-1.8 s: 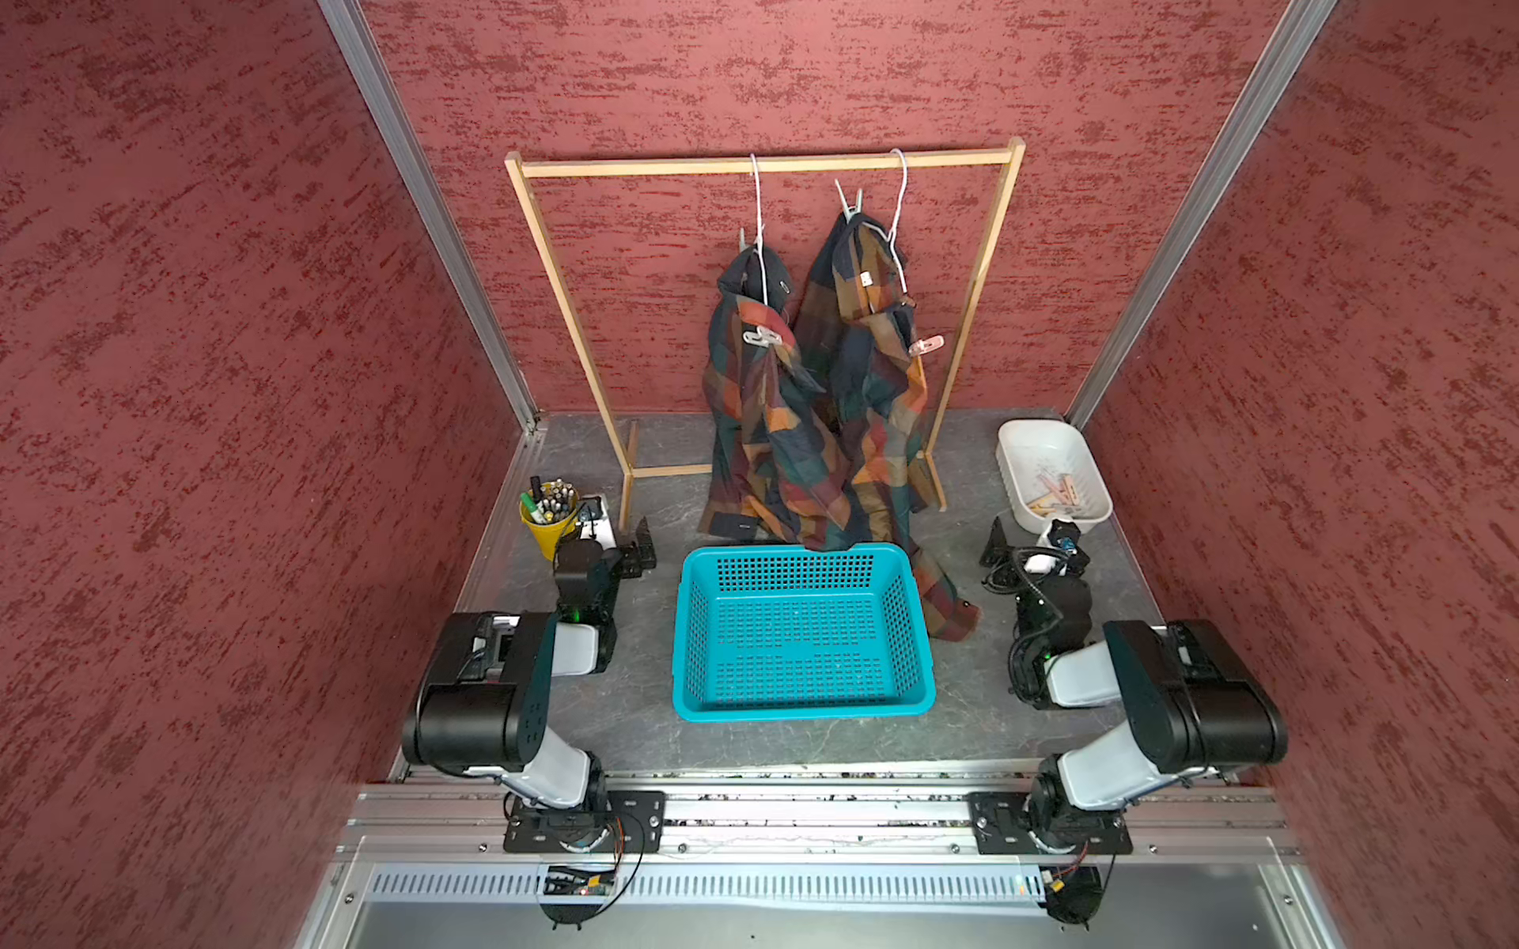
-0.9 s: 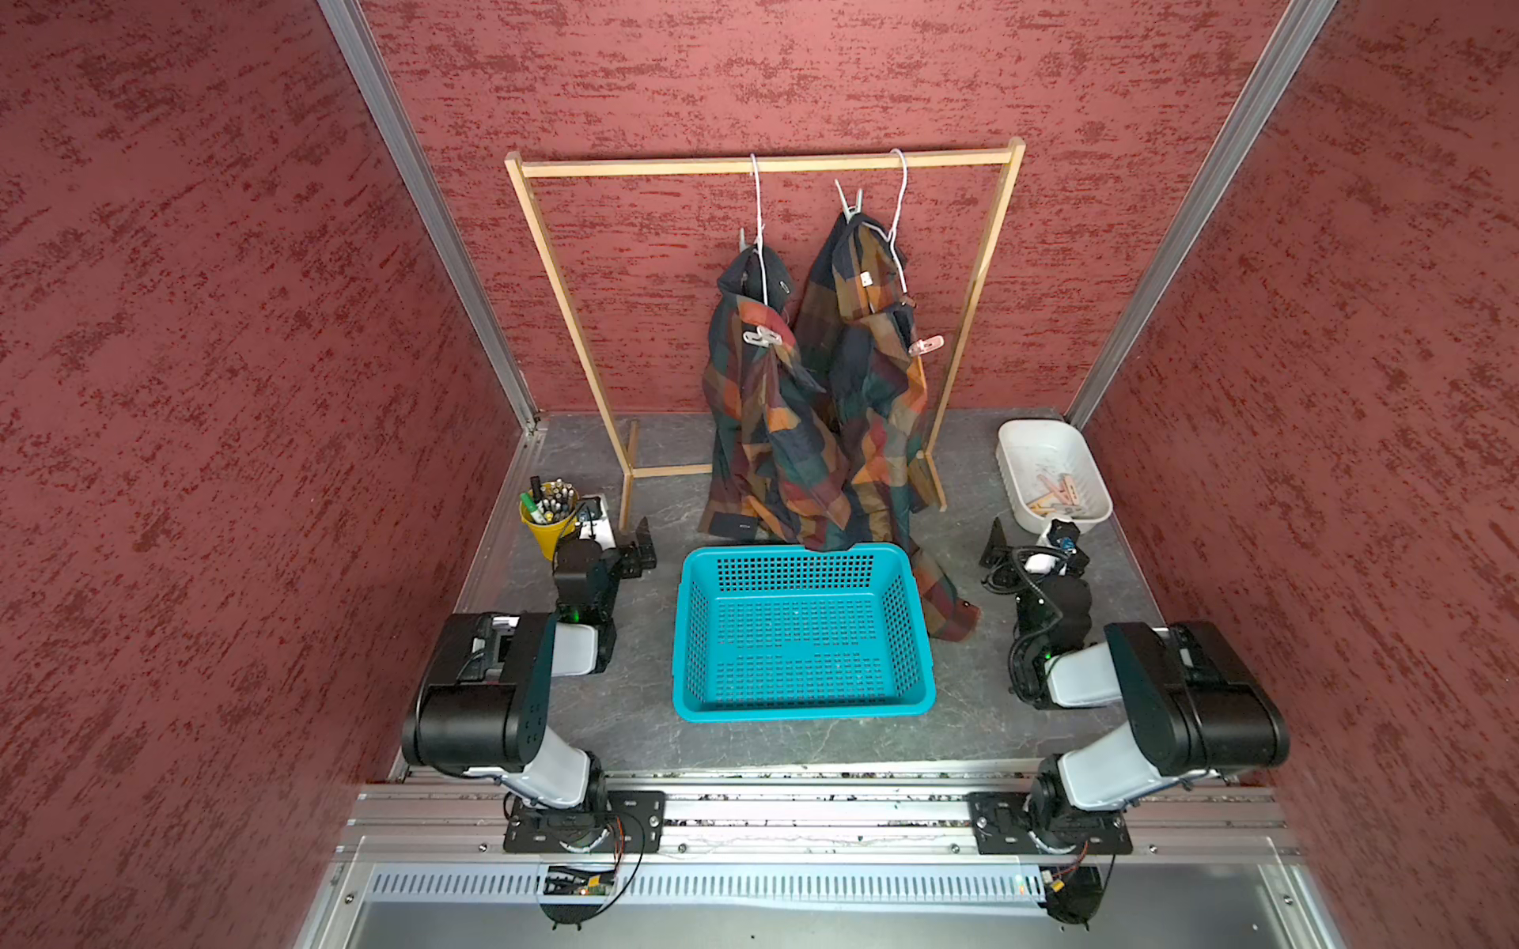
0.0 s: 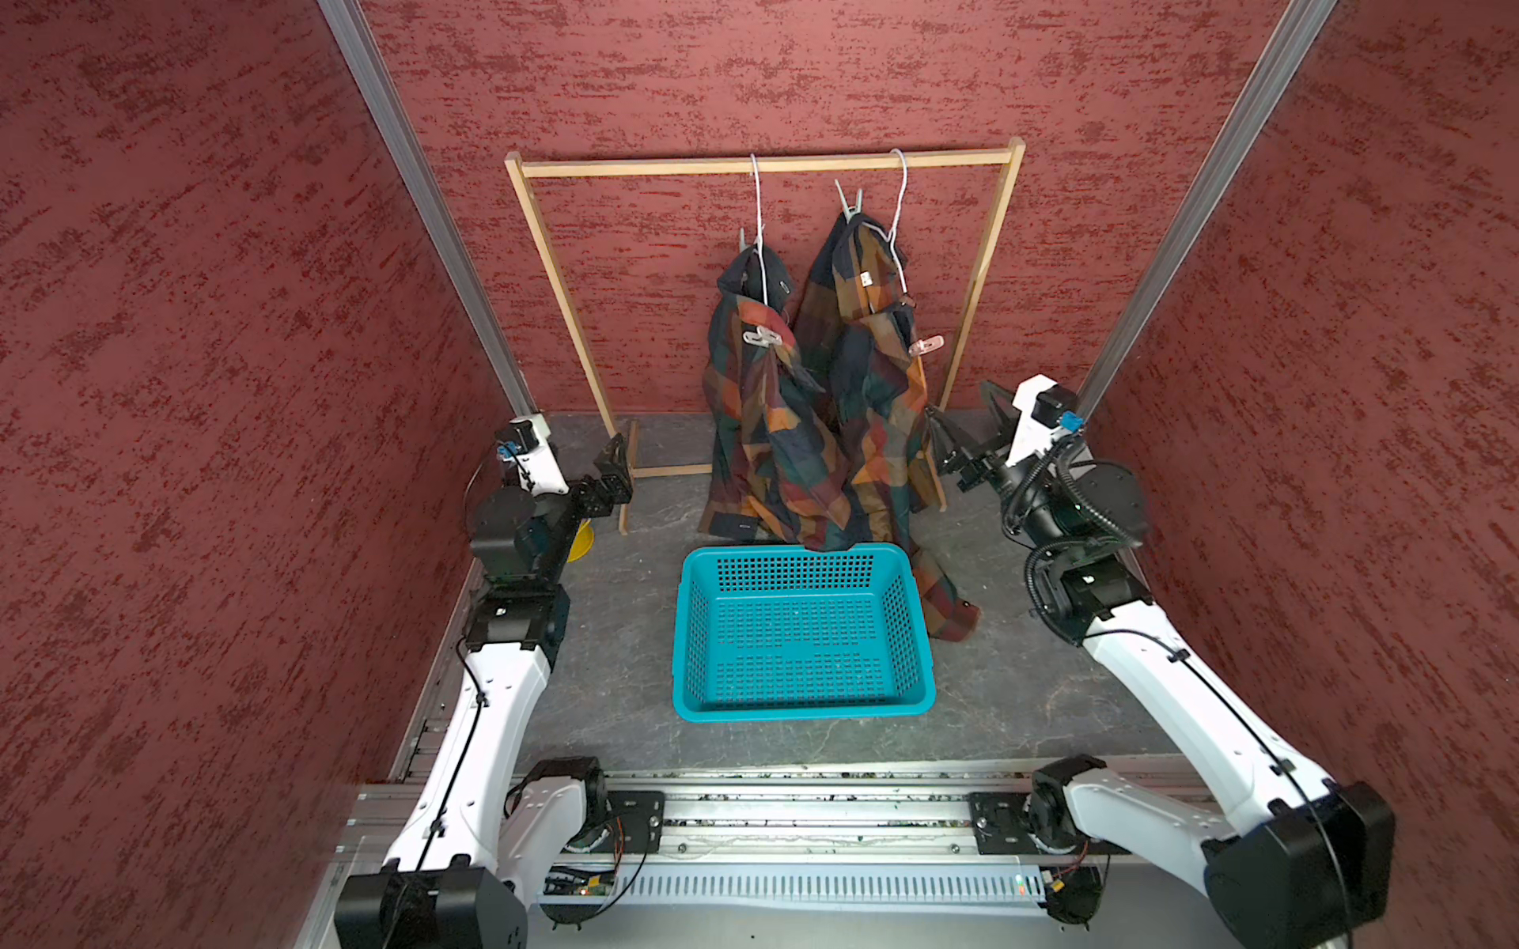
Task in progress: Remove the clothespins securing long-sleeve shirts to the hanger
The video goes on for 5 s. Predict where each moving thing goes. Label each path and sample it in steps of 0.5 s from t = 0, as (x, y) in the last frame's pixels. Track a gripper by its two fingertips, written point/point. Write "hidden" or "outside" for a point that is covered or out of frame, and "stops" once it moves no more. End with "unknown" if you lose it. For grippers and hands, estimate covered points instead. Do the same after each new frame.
plaid long-sleeve shirt: (873, 408) (873, 408) (873, 408) (873, 408) (873, 408) (873, 408) (873, 408) (869, 410) (878, 408) (891, 407) (918, 413)
white clothes hanger: (888, 256) (888, 256) (888, 256) (888, 256) (888, 256) (888, 256) (887, 257) (874, 261) (887, 254) (907, 253) (952, 271)
pink clothespin: (926, 346) (926, 346) (926, 346) (926, 346) (925, 346) (923, 346) (923, 346) (925, 344) (945, 340) (970, 344) (1009, 376)
mint green clothespin: (850, 202) (850, 202) (850, 202) (850, 202) (850, 202) (850, 202) (848, 202) (817, 206) (825, 200) (843, 197) (896, 212)
robot's left gripper: (556, 444)/(619, 438) (570, 438)/(631, 436) (573, 438)/(634, 437) (575, 438)/(636, 438) (576, 439)/(636, 438) (575, 438)/(635, 438) (574, 438)/(635, 438) (574, 439)/(635, 438) (577, 437)/(637, 439) (588, 429)/(648, 435) (640, 406)/(695, 430)
robot's right gripper: (929, 405)/(980, 383) (904, 389)/(943, 376) (898, 373)/(927, 365) (903, 363)/(920, 358) (902, 362)/(910, 359) (898, 363)/(911, 359) (899, 363)/(907, 361) (903, 360)/(905, 360) (916, 349)/(918, 348) (946, 357)/(948, 357) (985, 386)/(987, 386)

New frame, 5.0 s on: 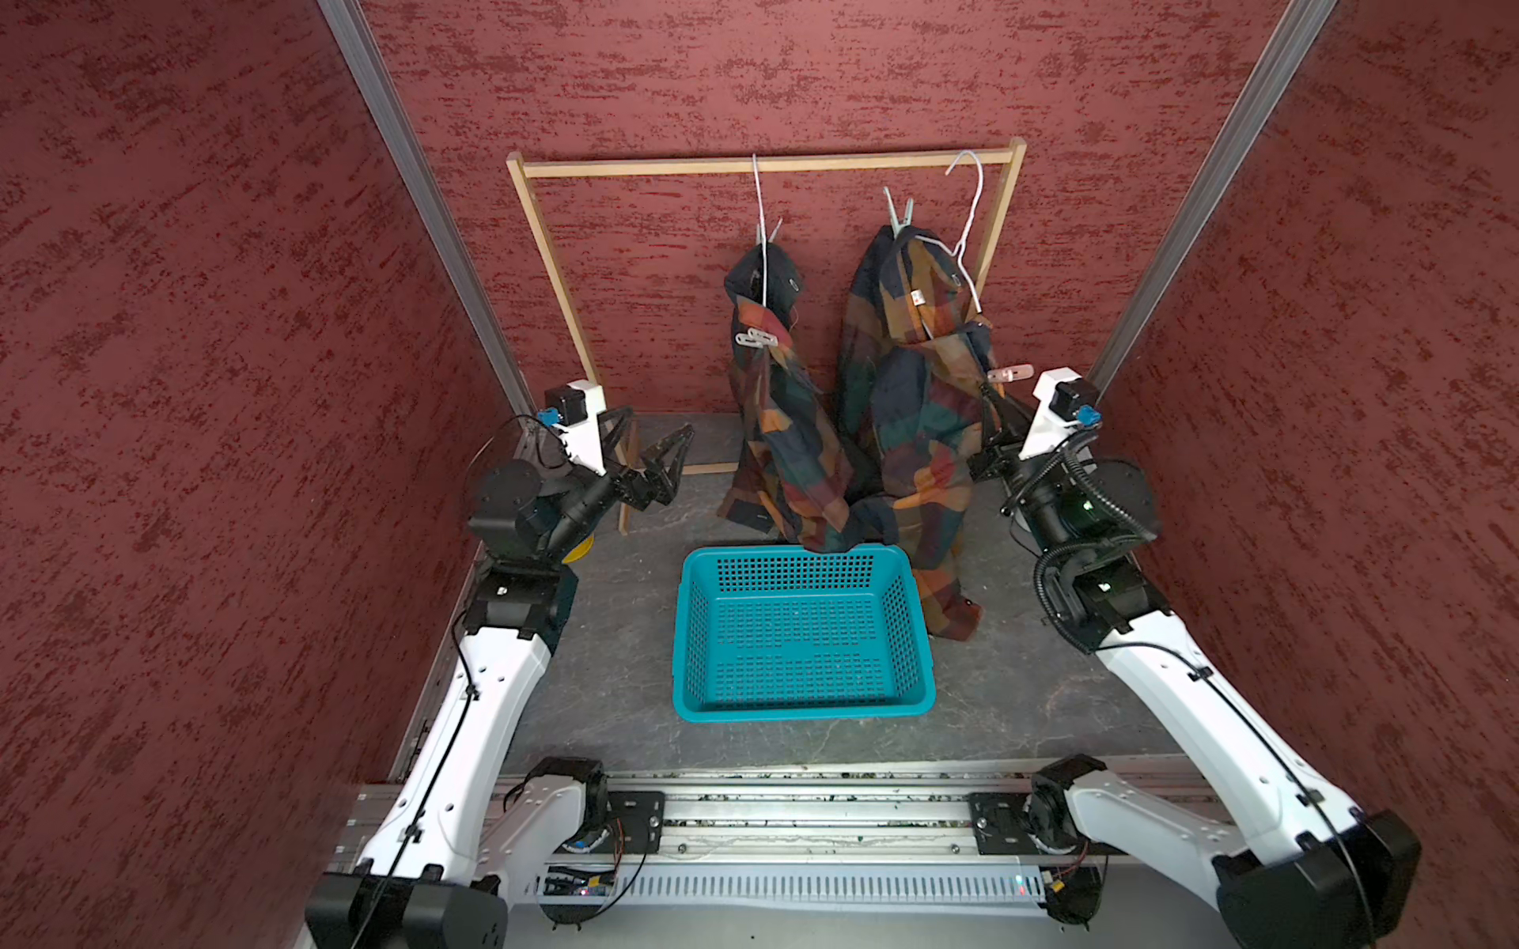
plaid long-sleeve shirt: (919, 413) (910, 419) (909, 428) (901, 431) (882, 455) (872, 477) (868, 486) (864, 491) stops
white clothes hanger: (954, 270) (927, 277) (920, 266) (900, 256) (847, 280) (811, 304) (798, 316) (790, 326) (785, 334) stops
pink clothespin: (1009, 375) (1011, 386) (1044, 396) (1055, 393) (1003, 391) (959, 390) (945, 390) (938, 391) stops
mint green clothespin: (900, 211) (853, 220) (814, 197) (759, 183) (714, 232) (682, 273) (671, 290) (664, 303) (659, 313) stops
robot's left gripper: (634, 407)/(690, 429) (706, 418)/(751, 457) (740, 412)/(777, 447) (691, 357)/(736, 391) (662, 297)/(710, 335) (681, 299)/(719, 337) (681, 302)/(714, 343) (639, 298)/(675, 341) (654, 314)/(678, 352) (660, 318)/(680, 354) (642, 311)/(668, 350)
robot's right gripper: (984, 386)/(986, 385) (982, 398)/(984, 397) (996, 408)/(998, 407) (1023, 389)/(1025, 387) (961, 400)/(962, 398) (929, 399)/(930, 397) (922, 401)/(923, 399) (915, 404)/(916, 402) (908, 408)/(908, 406) stops

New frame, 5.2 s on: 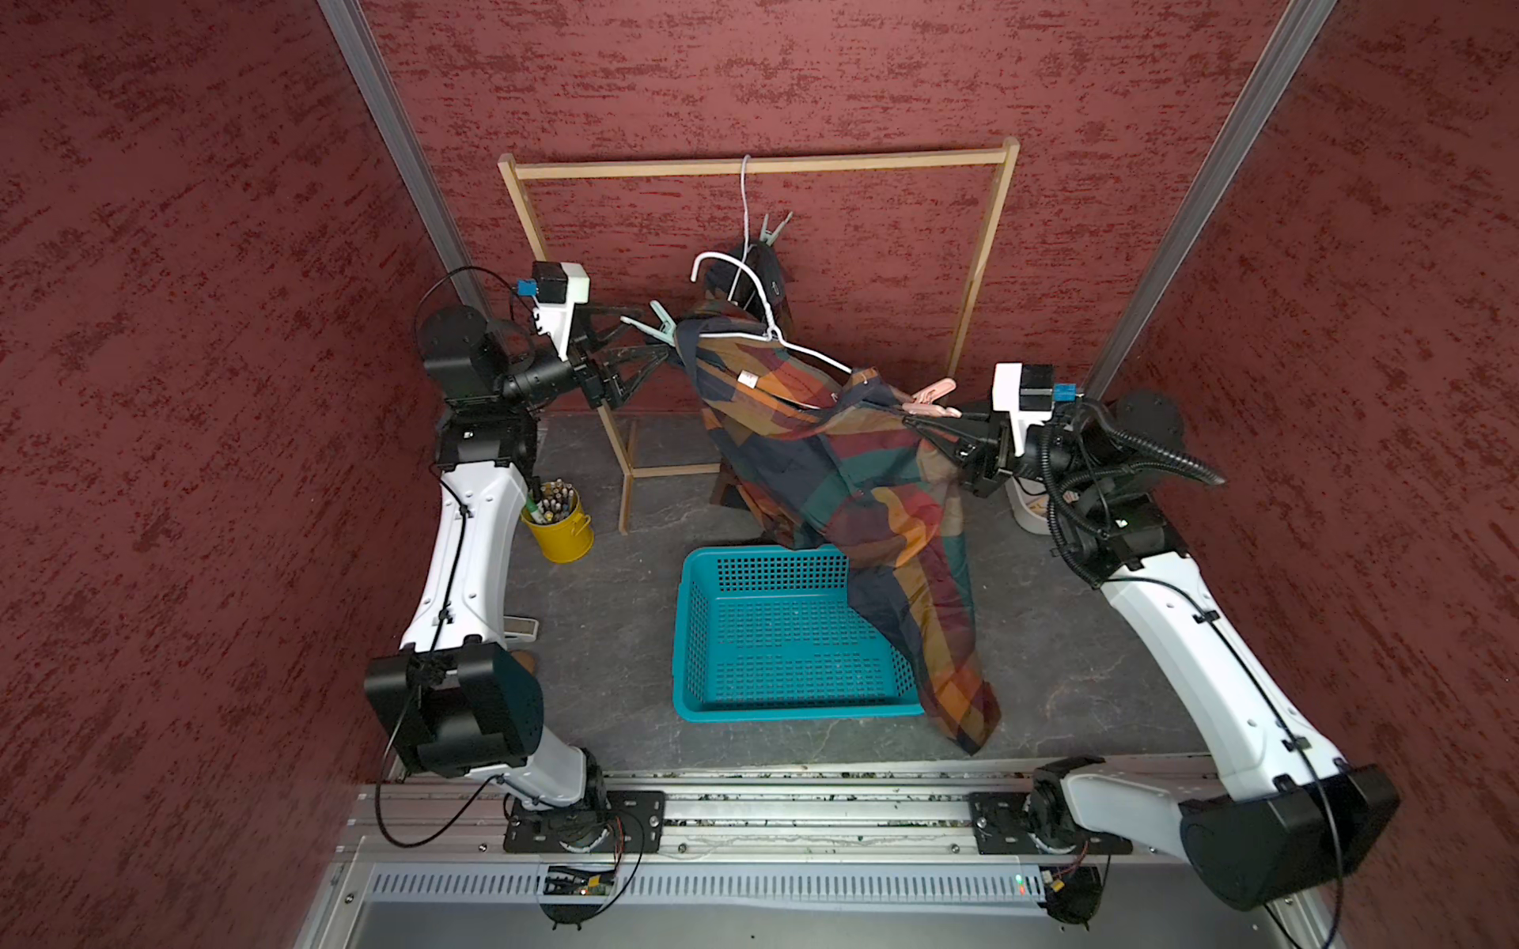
plaid long-sleeve shirt: (859, 498) (858, 500) (858, 497) (859, 491) (861, 476) (866, 459) (870, 431) (890, 415) (930, 388) (946, 380) (928, 387)
white clothes hanger: (778, 344) (777, 346) (782, 337) (793, 322) (817, 311) (841, 306) (865, 289) (916, 297) (976, 274) (1009, 263) (1005, 251)
pink clothespin: (930, 399) (932, 397) (939, 386) (948, 370) (966, 354) (984, 345) (1001, 315) (1056, 335) (1111, 328) (1142, 334) (1150, 320)
mint green clothespin: (653, 325) (648, 332) (647, 332) (649, 329) (664, 326) (683, 321) (708, 312) (750, 308) (803, 272) (823, 254) (789, 256)
robot's left gripper: (641, 312)/(665, 349) (661, 329)/(673, 356) (667, 341)/(671, 349) (670, 346)/(671, 350) (682, 346)/(683, 349) (696, 343)/(697, 345) (718, 343)/(718, 346) (759, 339)/(759, 342) (817, 302)/(817, 305) (830, 288)/(831, 291) (806, 294)/(806, 297)
robot's right gripper: (905, 418)/(905, 415) (906, 419)/(906, 417) (907, 412)/(908, 410) (909, 398)/(910, 396) (901, 418)/(927, 368) (950, 432)/(1000, 399) (924, 465)/(964, 446) (939, 422)/(939, 421) (958, 383)/(958, 382) (969, 375)/(970, 374) (958, 370)/(958, 369)

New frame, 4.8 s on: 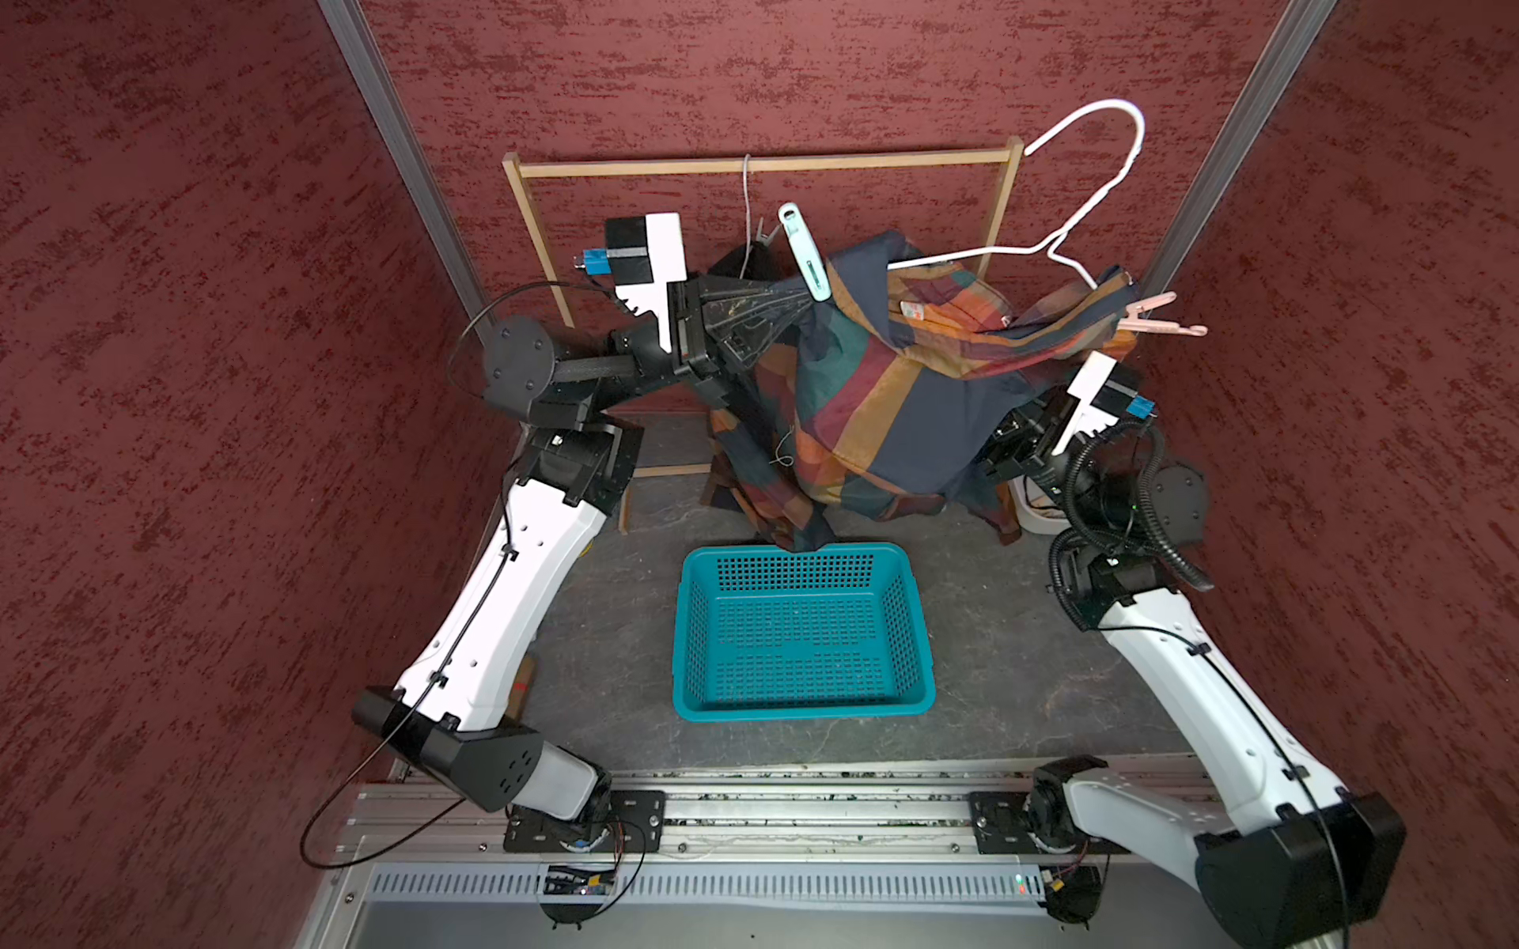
plaid long-sleeve shirt: (938, 380) (914, 399) (862, 434) (814, 485) (784, 524) (770, 558) (767, 570) (767, 569) (770, 558) (780, 564) (786, 567)
white clothes hanger: (1009, 249) (999, 254) (945, 306) (865, 357) (809, 403) (782, 444) (778, 459) (773, 457) (772, 444) (790, 448) (800, 451)
pink clothespin: (1156, 318) (1142, 323) (1070, 339) (986, 377) (921, 420) (888, 466) (894, 485) (882, 478) (869, 460) hidden hidden
mint green clothespin: (805, 251) (767, 263) (719, 332) (687, 400) (666, 442) (655, 470) (653, 484) (648, 484) (651, 460) (667, 459) (676, 458)
robot's left gripper: (811, 292)/(811, 295) (775, 311)/(776, 314) (736, 375)/(737, 379) (701, 440)/(702, 443) (665, 470)/(667, 472) (664, 499)/(665, 500) (666, 517)/(667, 518) (658, 510)/(659, 511) (662, 486)/(662, 487) (680, 481)/(681, 483) (681, 484)/(682, 486)
robot's right gripper: (964, 372)/(964, 371) (933, 383)/(933, 382) (877, 407)/(877, 406) (828, 450)/(828, 449) (799, 492)/(799, 491) (777, 543)/(777, 543) (784, 574)/(797, 553) (816, 555)/(839, 523) (817, 545)/(849, 521) (885, 503)/(917, 478) (837, 474)/(859, 449)

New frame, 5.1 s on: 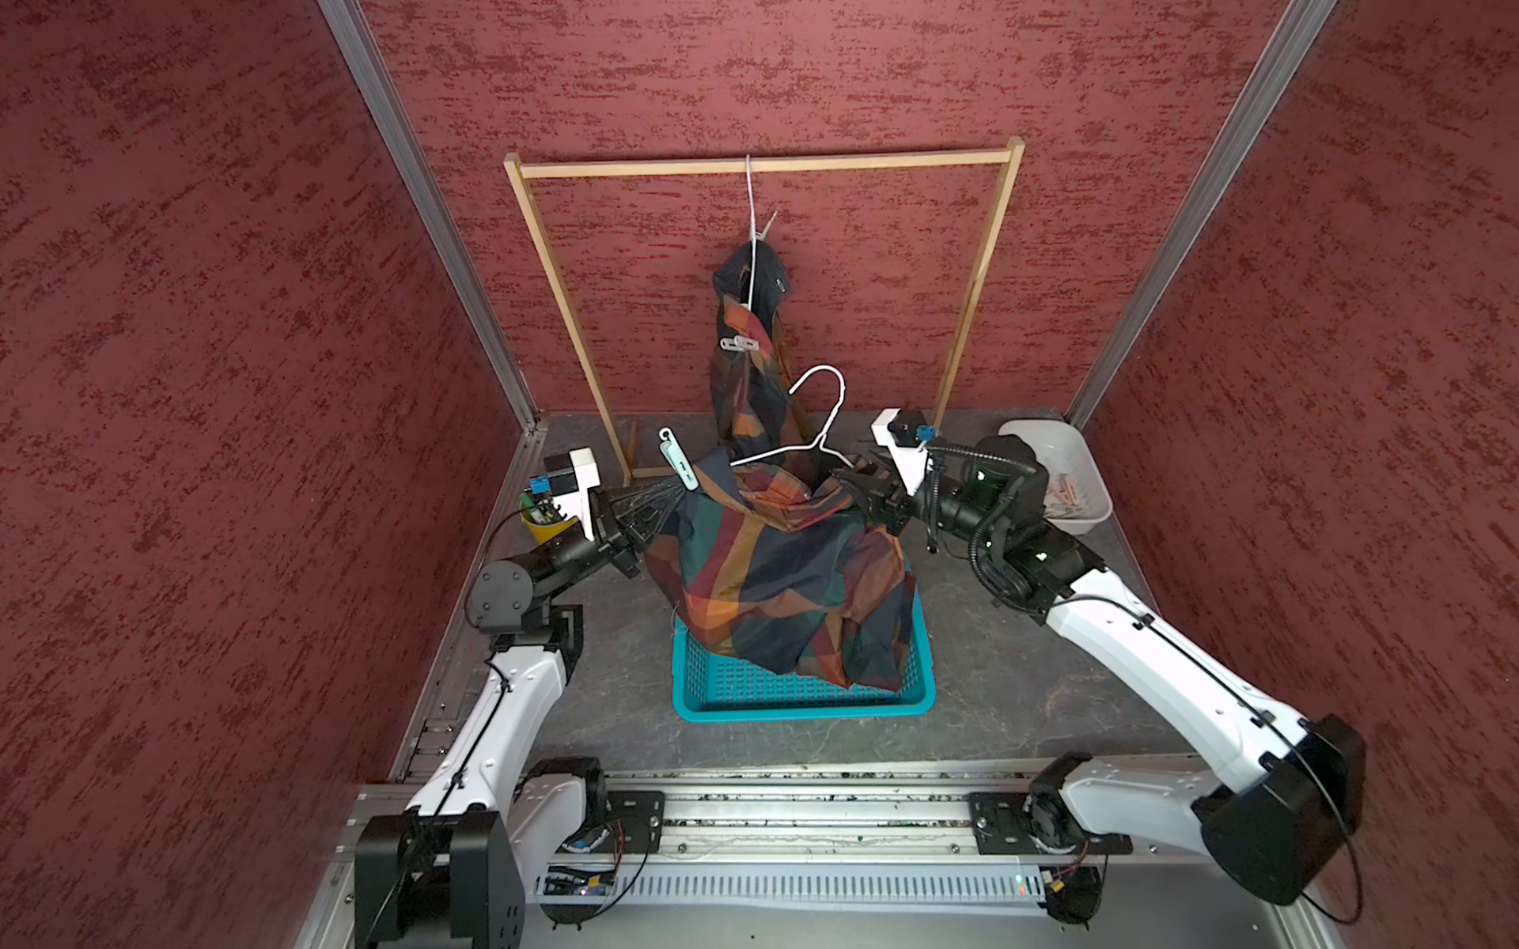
plaid long-sleeve shirt: (786, 567) (790, 577) (788, 572) (783, 566) (781, 562) (779, 571) (776, 580) (774, 585) stops
white clothes hanger: (800, 451) (812, 460) (814, 458) (806, 455) (797, 458) (790, 467) (781, 479) (773, 489) (768, 495) stops
robot's left gripper: (681, 485)/(682, 486) (690, 492)/(690, 493) (689, 483)/(690, 485) (646, 456)/(672, 494) (664, 447)/(693, 502) (700, 449)/(728, 494) (726, 449)/(752, 495) (736, 463)/(758, 502) (742, 471)/(757, 498) stops
robot's right gripper: (833, 472)/(854, 447) (821, 465)/(830, 452) (823, 466)/(826, 461) (829, 461)/(830, 458) (823, 465)/(824, 463) (823, 476)/(824, 473) (807, 485)/(808, 482) (801, 495)/(801, 493) stops

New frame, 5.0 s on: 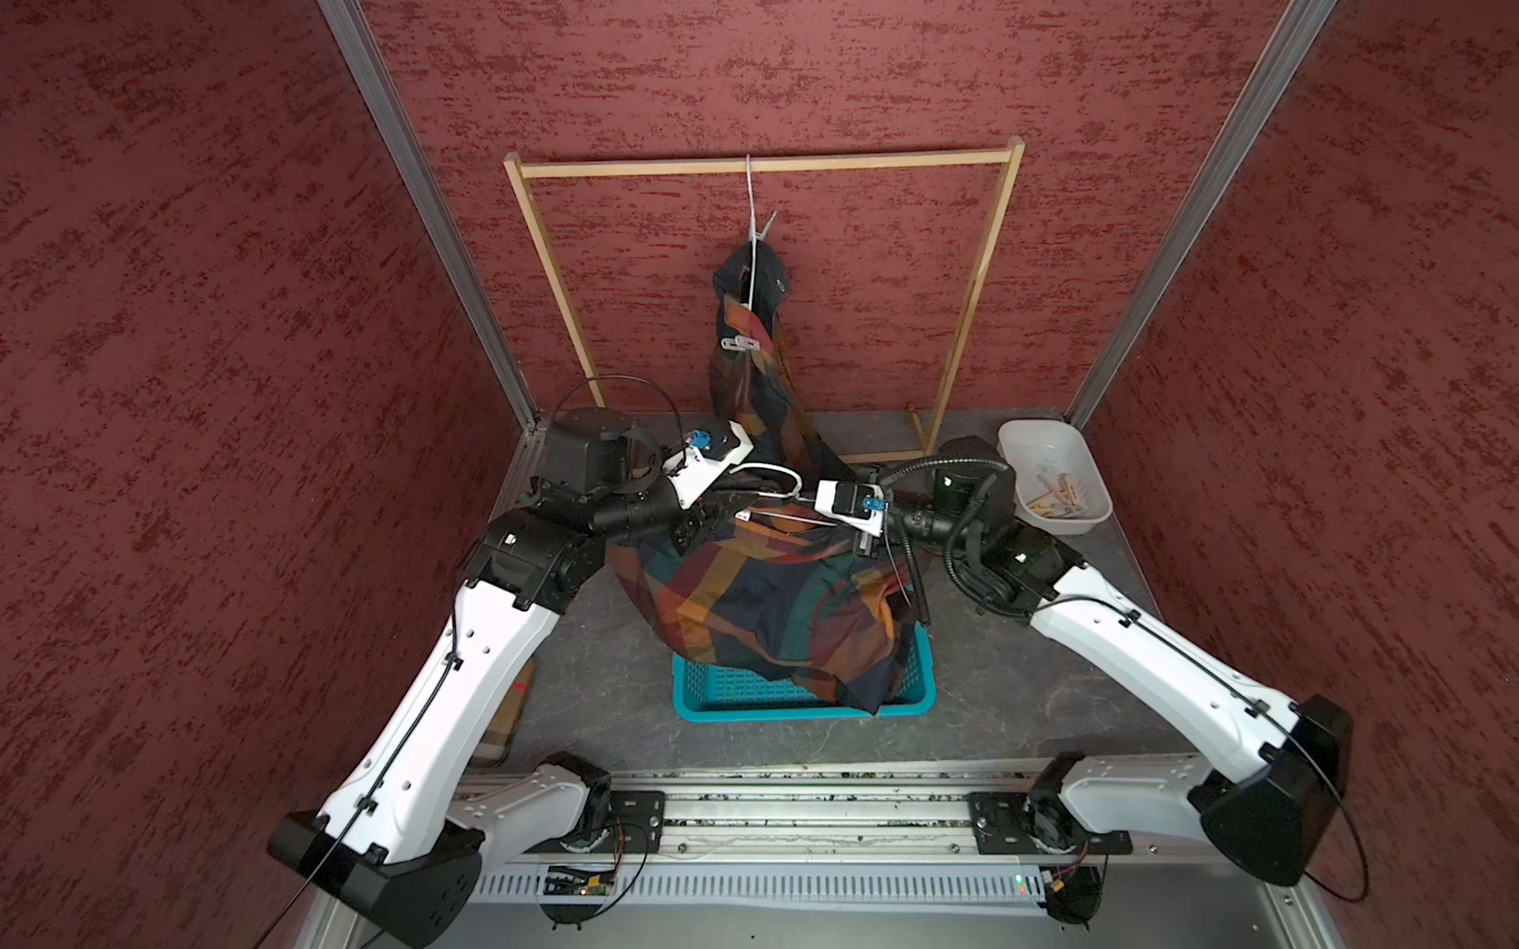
plaid long-sleeve shirt: (769, 595) (771, 602) (769, 591) (771, 564) stops
white clothes hanger: (759, 498) (756, 500) (742, 497) (733, 479) stops
pink clothespin: hidden hidden (865, 442) (852, 420) (856, 422) (862, 431) (865, 435) (864, 439) (855, 443) (859, 433) (947, 391)
robot's left gripper: (743, 475)/(756, 497) (751, 494)/(758, 506) (743, 504)/(745, 507) (719, 481)/(720, 484) (707, 480)/(708, 484) (714, 486)/(715, 489) stops
robot's right gripper: (792, 502)/(792, 500) (790, 501)/(790, 499) (792, 513)/(805, 461) (907, 494)/(928, 438) (903, 483)/(914, 426) (881, 463)/(886, 409) (861, 460)/(860, 408) (855, 455)/(852, 410) (850, 447)/(849, 429) (851, 435)/(851, 419) (955, 379)/(967, 370)

